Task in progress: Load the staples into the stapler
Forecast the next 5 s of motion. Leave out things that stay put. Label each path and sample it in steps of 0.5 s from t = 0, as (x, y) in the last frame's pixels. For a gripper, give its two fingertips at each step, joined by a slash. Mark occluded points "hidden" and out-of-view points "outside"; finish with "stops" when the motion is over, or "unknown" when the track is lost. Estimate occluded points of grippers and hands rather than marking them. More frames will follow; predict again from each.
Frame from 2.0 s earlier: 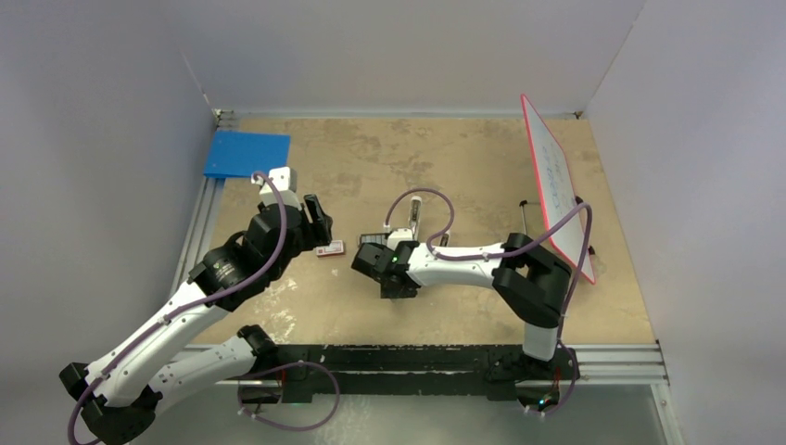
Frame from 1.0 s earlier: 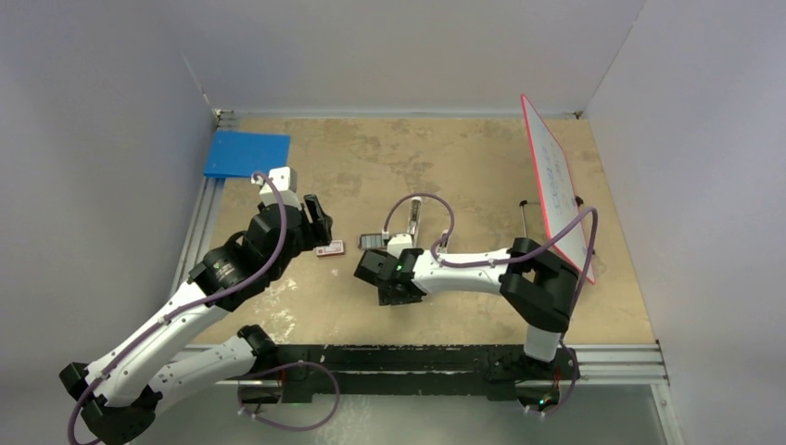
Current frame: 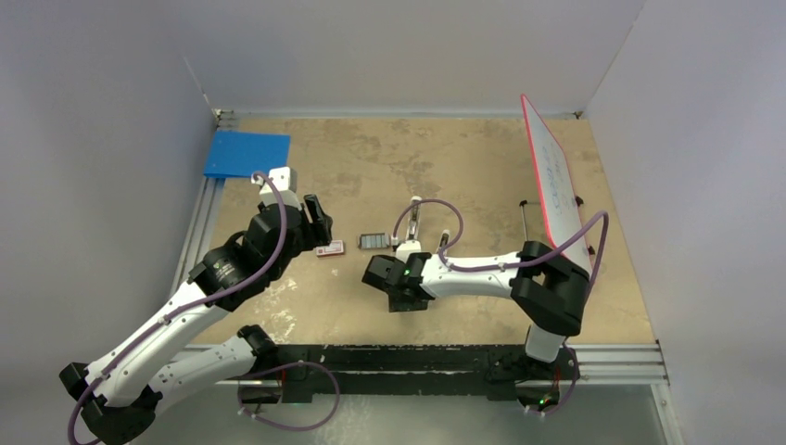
robot's right gripper: (400, 307)/(413, 305) (400, 305)/(410, 304) (402, 301)/(409, 301) (402, 300)/(408, 300) (402, 299)/(406, 299) (402, 299)/(407, 299) (401, 302)/(406, 302) (403, 300)/(407, 300) (431, 256)/(436, 258) (441, 252)/(445, 253) (438, 252)/(442, 253)

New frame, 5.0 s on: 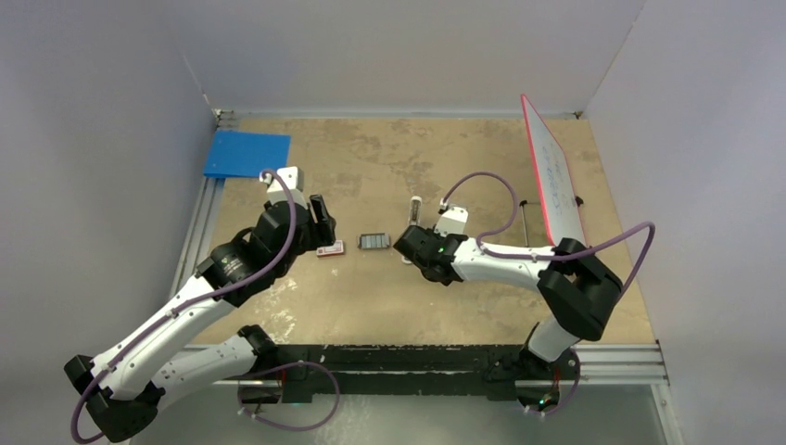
robot's left gripper: (308, 222)/(332, 220) (308, 222)/(332, 220) (308, 222)/(332, 220) (308, 222)/(332, 220) (311, 223)/(336, 221) (343, 244)/(369, 247) (376, 282)/(396, 281) (401, 284)/(413, 282) (415, 282)/(425, 280) (427, 273)/(432, 271) (434, 271)/(435, 271)
robot's right gripper: (438, 253)/(442, 254) (439, 255)/(443, 256) (438, 256)/(442, 257) (436, 257)/(445, 259) (432, 233)/(450, 240) (438, 221)/(458, 228) (438, 225)/(451, 228) (439, 231)/(450, 233) (443, 233)/(451, 234) (441, 234)/(448, 235) (440, 239)/(447, 240)

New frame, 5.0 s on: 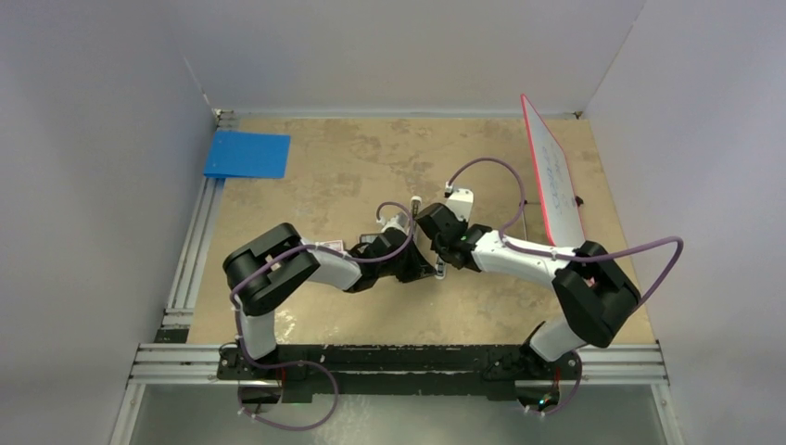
robot's left gripper: (434, 271)/(435, 271) (434, 272)/(435, 271) (436, 272)/(437, 271) (436, 272)/(437, 271) (433, 274)/(435, 273) (431, 275)/(433, 274) (423, 274)/(425, 273) (414, 272)/(416, 271) (404, 262)/(408, 261) (351, 255)/(370, 245) (356, 263)/(378, 255)
robot's right gripper: (439, 239)/(447, 240) (437, 251)/(445, 252) (438, 264)/(446, 266) (433, 264)/(449, 267) (438, 267)/(444, 268) (438, 266)/(443, 267) (441, 258)/(450, 260) (442, 265)/(447, 266) (432, 242)/(443, 245) (406, 191)/(431, 196) (411, 199)/(423, 201)

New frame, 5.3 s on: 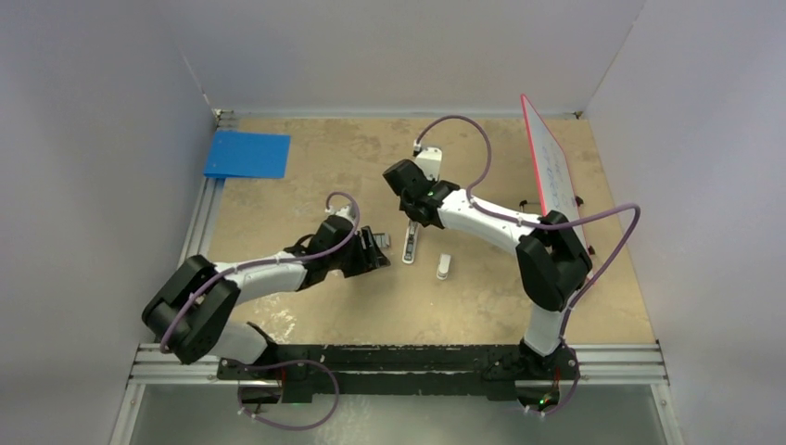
large white stapler: (411, 230) (411, 232) (411, 234) (410, 237) hidden hidden (411, 246) hidden hidden hidden hidden
robot's left gripper: (371, 267)/(388, 262) (394, 261)/(400, 260) (404, 257)/(406, 256) (405, 258)/(406, 257) (405, 258)/(406, 257) (405, 258)/(407, 257) (394, 255)/(400, 253) (385, 254)/(390, 252) stops
robot's right gripper: (411, 200)/(421, 201) (410, 201)/(420, 202) (408, 204)/(418, 205) (406, 211)/(417, 212) (406, 231)/(416, 232) (407, 252)/(417, 252) (401, 244)/(419, 245) (409, 252)/(421, 252) (410, 258)/(421, 257) stops

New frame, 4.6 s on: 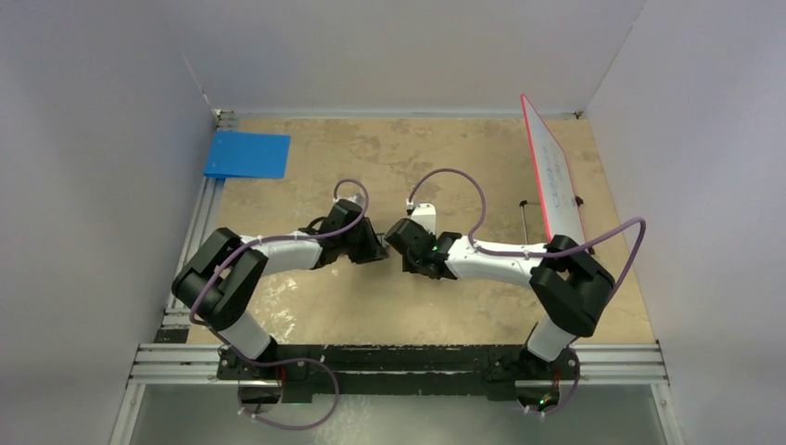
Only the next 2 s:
robot's left gripper: (383, 255)/(387, 254) (382, 258)/(386, 256) (379, 255)/(383, 254) (362, 242)/(371, 239) (291, 202)/(320, 201)
robot's right gripper: (410, 261)/(420, 260) (409, 262)/(418, 261) (399, 234)/(422, 235) (418, 209)/(443, 212) (451, 180)/(489, 184)

